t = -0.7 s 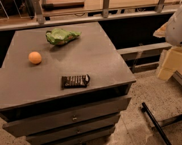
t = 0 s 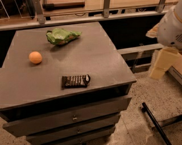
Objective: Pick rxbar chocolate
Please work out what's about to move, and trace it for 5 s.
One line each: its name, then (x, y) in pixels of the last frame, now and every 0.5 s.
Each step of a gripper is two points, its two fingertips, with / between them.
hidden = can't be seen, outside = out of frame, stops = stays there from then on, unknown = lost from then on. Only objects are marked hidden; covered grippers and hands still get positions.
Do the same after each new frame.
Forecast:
black chocolate bar: (76, 82) (76, 82) (76, 82) (76, 82) (76, 82) (76, 82) (76, 82) (75, 80) (75, 80) (75, 78) (74, 72)
robot gripper: (153, 80)/(147, 35) (129, 84)/(126, 44) (106, 87)/(105, 53) (87, 91)/(88, 60) (77, 95)/(78, 64) (76, 93)/(77, 68) (76, 91)/(76, 72) (75, 86)/(76, 76) (75, 86)/(76, 76) (75, 84)/(76, 74) (75, 79)/(76, 69)

